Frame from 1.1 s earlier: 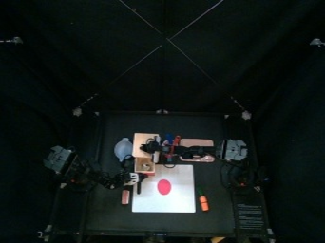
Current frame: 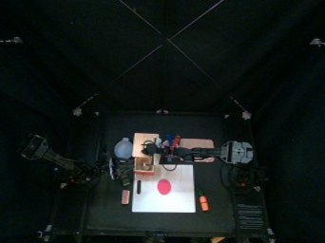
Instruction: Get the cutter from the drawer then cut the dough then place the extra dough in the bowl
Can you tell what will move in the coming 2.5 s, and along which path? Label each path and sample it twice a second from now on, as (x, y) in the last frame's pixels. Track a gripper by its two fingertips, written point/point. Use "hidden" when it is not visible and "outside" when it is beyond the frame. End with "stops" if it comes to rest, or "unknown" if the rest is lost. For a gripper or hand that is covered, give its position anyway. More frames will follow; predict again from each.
small metal dough cutter: (146, 166) hidden hidden hidden hidden (184, 179)
left gripper: (134, 161)/(132, 169) (125, 151)/(126, 160) (119, 144)/(122, 153) (121, 145)/(123, 155) (121, 145)/(124, 153) (124, 137)/(129, 145)
right gripper: (141, 152)/(142, 145) (143, 160)/(143, 154) (144, 167)/(144, 161) (144, 166)/(144, 163) (152, 160)/(152, 158) (182, 177)/(182, 175)

